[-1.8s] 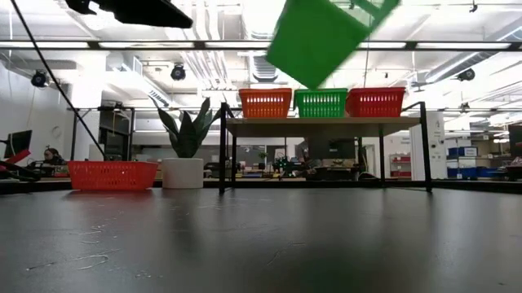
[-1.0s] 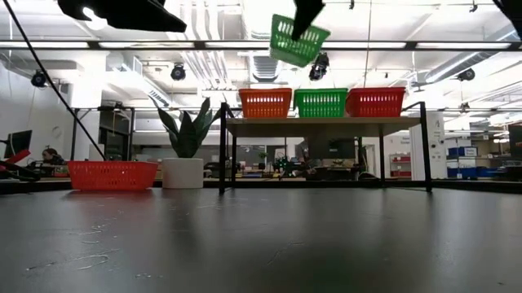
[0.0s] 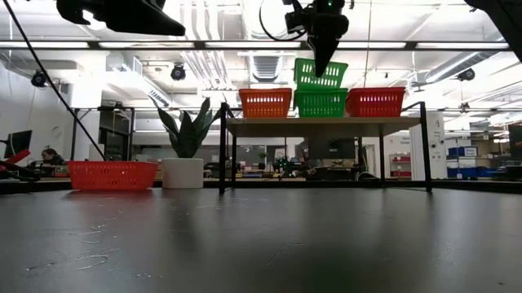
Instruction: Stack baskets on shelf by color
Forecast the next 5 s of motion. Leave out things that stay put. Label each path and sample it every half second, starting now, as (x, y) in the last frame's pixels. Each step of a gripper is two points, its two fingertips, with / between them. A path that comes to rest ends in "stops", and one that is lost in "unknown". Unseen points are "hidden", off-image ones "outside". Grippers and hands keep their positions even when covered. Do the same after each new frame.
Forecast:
green plastic basket: (319, 78) (320, 83) (320, 86) (321, 87) (320, 91) (320, 96) (320, 99) stops
left gripper: (186, 28)/(183, 34) (186, 28)/(183, 34) (186, 28)/(183, 34) (186, 29)/(183, 35) (186, 30)/(182, 36) (185, 32)/(182, 38) (185, 33)/(182, 39) (185, 34)/(182, 40) (185, 34)/(182, 40) (184, 42)/(181, 47) (181, 83)/(177, 86)
right gripper: (317, 77)/(320, 77) (318, 83)/(321, 83) (318, 85)/(322, 85) (320, 86)/(324, 85) (328, 88)/(331, 88) (336, 91)/(338, 90) (342, 91)/(344, 91) (340, 85)/(343, 84) (338, 78)/(342, 77) (337, 48)/(345, 27) (351, 50)/(365, 32)

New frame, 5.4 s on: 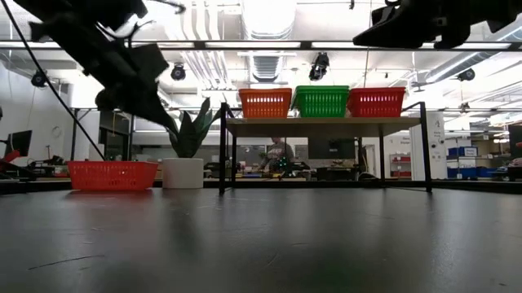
red plastic basket: (113, 175) (111, 175) (110, 176) (110, 176) (110, 176) (116, 175) (131, 172) (151, 167) (172, 171) (192, 174) (205, 176)
left gripper: (178, 132)/(174, 132) (172, 139)/(167, 139) (166, 146)/(160, 147) (163, 146)/(155, 147) (146, 161)/(155, 161) (140, 172)/(153, 171) (146, 173)/(149, 171) (151, 160)/(153, 157) (174, 136)/(162, 132) (197, 112)/(171, 107) (206, 74)/(170, 74)
right gripper: (353, 41)/(374, 33) (361, 36)/(382, 36) (368, 31)/(390, 40) (370, 33)/(395, 44) (370, 34)/(395, 44) (370, 34)/(395, 45) (371, 35)/(395, 45) (369, 37)/(393, 48) (357, 46)/(382, 61) (345, 54)/(371, 73) (310, 58)/(344, 76)

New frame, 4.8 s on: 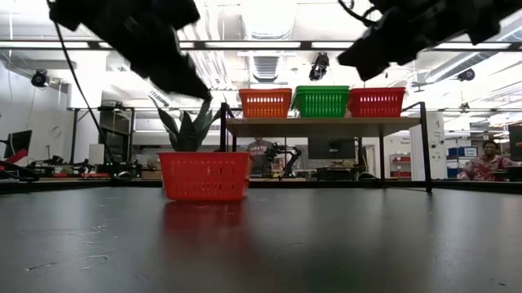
red plastic basket: (205, 176) (205, 176) (205, 176) (205, 176) (205, 176) (204, 167) (228, 115) (269, 44) (314, 18) (352, 20) (365, 46)
left gripper: (211, 98)/(176, 92) (199, 37)/(162, 47) (192, 43)/(155, 55) (188, 43)/(151, 55) (177, 40)/(141, 56) stops
right gripper: (338, 59)/(364, 81) (269, 56)/(315, 70) (212, 85)/(219, 90) (191, 97)/(202, 105) (183, 165)/(189, 168) (182, 152)/(188, 154) (211, 91)/(217, 94) (252, 17)/(257, 21) outside outside (364, 29)/(367, 30)

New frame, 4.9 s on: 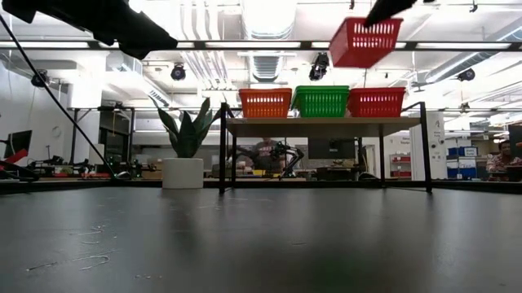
red plastic basket: (365, 42) (368, 59) (369, 73) (371, 81) (373, 86) (376, 96) (376, 98) stops
right gripper: (364, 25)/(367, 26) (365, 45)/(368, 46) (365, 61)/(368, 62) (366, 71)/(369, 71) (366, 76)/(369, 77) (365, 65)/(368, 68) (373, 72)/(378, 74) (384, 84)/(391, 85) (390, 91)/(400, 91) (395, 92)/(400, 92) (397, 75)/(412, 74)

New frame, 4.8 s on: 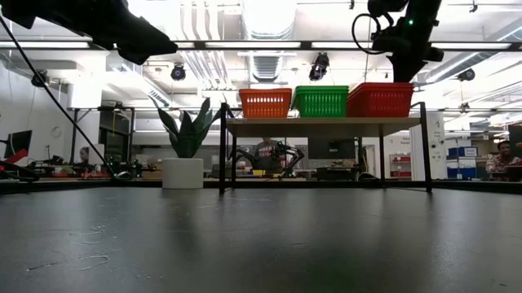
orange plastic basket: hidden hidden hidden hidden hidden hidden (517, 172) (467, 114) (323, 24) (282, 33) (273, 54)
left gripper: (178, 48)/(140, 64) (180, 41)/(142, 61) (181, 36)/(143, 59) (182, 37)/(143, 59) (181, 40)/(143, 62) stops
right gripper: (398, 93)/(402, 93) (394, 48)/(426, 47) (392, 20)/(440, 20) outside outside outside outside (506, 62)/(498, 59) outside (282, 24)/(286, 24) (272, 48)/(276, 48)

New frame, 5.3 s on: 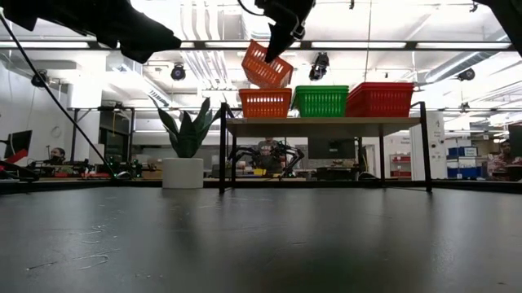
orange plastic basket: (267, 66) (269, 74) (267, 95) (267, 99) stops
left gripper: (181, 43)/(143, 63) (181, 43)/(143, 63) (181, 43)/(143, 63) (180, 39)/(143, 59) (169, 7)/(148, 41) (153, 19)/(128, 50) (141, 25)/(116, 60) (130, 28)/(109, 68) (119, 30)/(101, 77) stops
right gripper: (266, 62)/(269, 62) (269, 71)/(272, 71) (269, 70)/(272, 69) (258, 34)/(262, 34) (288, 5)/(317, 10) (344, 17)/(381, 31) (371, 25)/(405, 47) (391, 31)/(420, 60) (411, 36)/(435, 72) (411, 36)/(433, 83) (411, 36)/(433, 85)

